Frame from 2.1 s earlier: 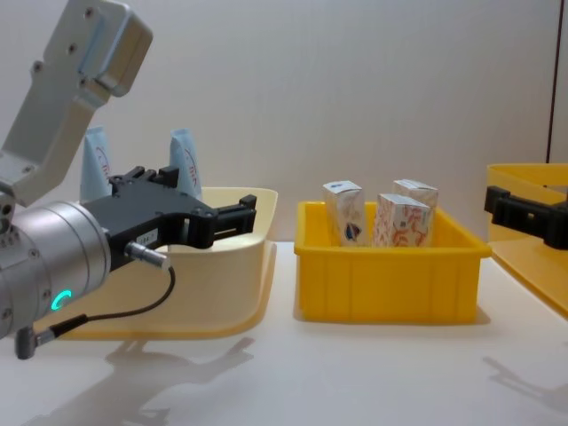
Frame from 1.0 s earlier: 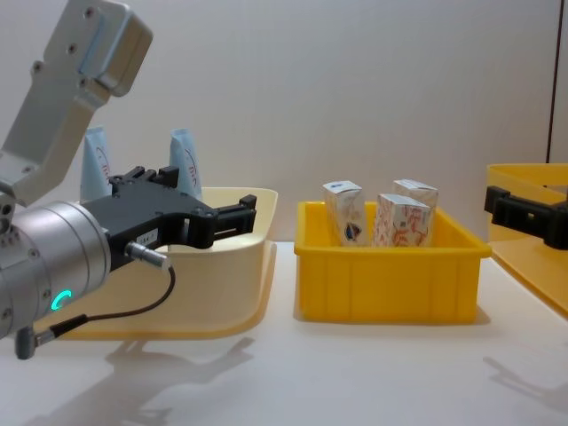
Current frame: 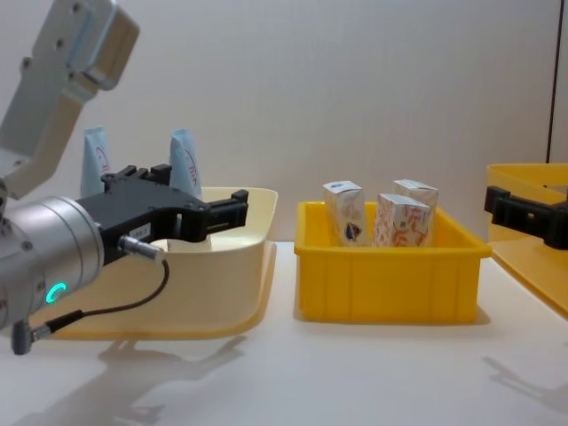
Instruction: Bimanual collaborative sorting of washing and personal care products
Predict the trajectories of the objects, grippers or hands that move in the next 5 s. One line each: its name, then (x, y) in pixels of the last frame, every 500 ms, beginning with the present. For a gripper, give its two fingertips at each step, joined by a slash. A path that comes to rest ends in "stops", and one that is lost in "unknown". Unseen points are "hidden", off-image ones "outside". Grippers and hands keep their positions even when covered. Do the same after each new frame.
blue and white facial cleanser tube: (188, 210) (188, 210) (188, 210) (191, 210) (194, 210) (194, 173) (200, 115) (249, 76) (326, 77) (368, 77) (394, 79)
left gripper: (241, 207)/(164, 178) (218, 189)/(143, 176) (219, 182)/(147, 174) (212, 180)/(162, 174) (205, 178)/(178, 174) (197, 137)/(179, 136) (197, 70)/(178, 72) (238, 13)/(217, 17) (315, 7)/(294, 10) (359, 6)/(337, 9) (386, 5)/(364, 8)

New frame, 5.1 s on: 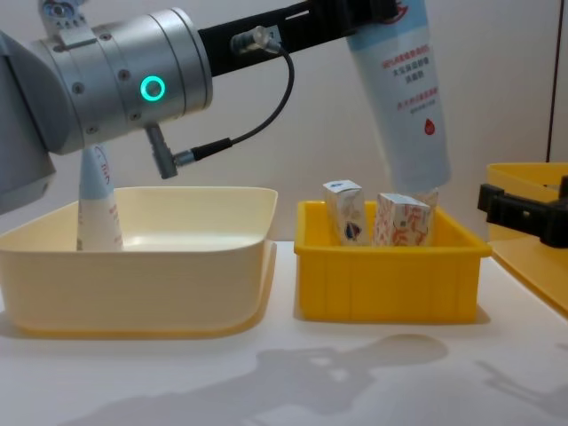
blue and white facial cleanser tube: (399, 79) (405, 78) (407, 78) (407, 78) (407, 78) (408, 78) (413, 81) (433, 88) (453, 90) hidden hidden
left gripper: (391, 4)/(369, 8) (398, 4)/(376, 7) (400, 4)/(378, 7) (401, 4)/(379, 7) (401, 4)/(379, 7) (401, 4)/(379, 7) (404, 2)/(376, 7) (416, 1)/(365, 9) (429, 0)/(351, 11) (432, 0)/(349, 12) (435, 0)/(346, 12)
right gripper: (484, 198)/(565, 189) (464, 191)/(541, 178) (450, 164)/(525, 149) (426, 123)/(506, 112) (394, 119)/(474, 111) (381, 120)/(455, 113) (376, 120)/(445, 114) (392, 122)/(458, 118) (415, 125)/(479, 122) outside outside

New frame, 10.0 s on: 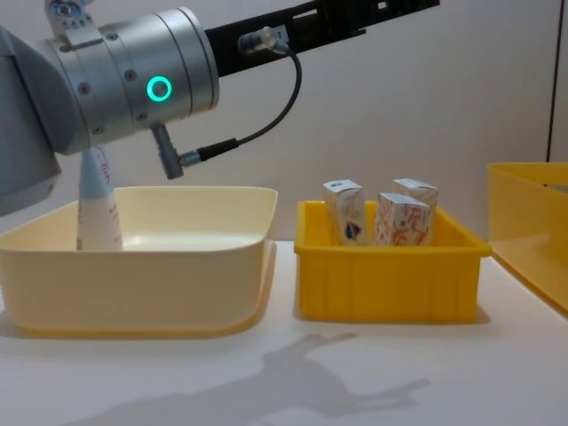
white soap box with orange pattern: (399, 245) (399, 245) (399, 245) (399, 245) (399, 245) (399, 245) (399, 245) (399, 245) (399, 245) (398, 245) (411, 207)
left gripper: (436, 0)/(345, 12) (401, 50)/(318, 57) (339, 133)/(262, 123) (298, 176)/(221, 154) (278, 190)/(200, 164) (259, 205)/(180, 174) (249, 212)/(170, 179) stops
right gripper: outside outside (501, 189)/(566, 184) (494, 190)/(564, 184) (483, 191)/(557, 183) (471, 192)/(549, 183) (442, 191)/(518, 181) (398, 188)/(469, 179) (375, 204)/(443, 196) (376, 210)/(422, 205) (394, 173)/(433, 168)

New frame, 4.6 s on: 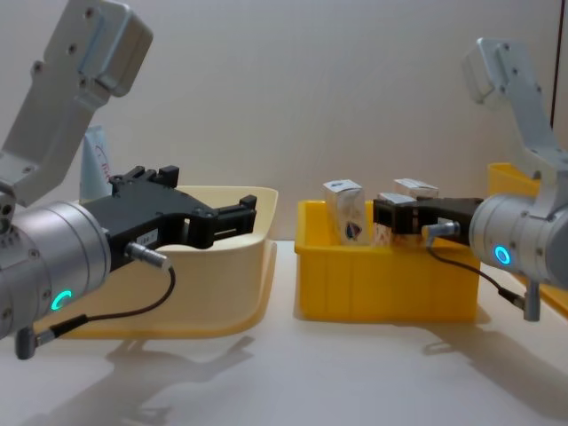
white soap box with orange pattern: (398, 245) (416, 193) (434, 141) (478, 103) (561, 86) hidden hidden hidden hidden hidden hidden
right gripper: (377, 211)/(417, 207) (400, 159)/(439, 155) (422, 107)/(461, 102) (436, 75)/(475, 71) outside outside outside outside outside (563, 103)/(566, 99) (538, 133)/(566, 129)

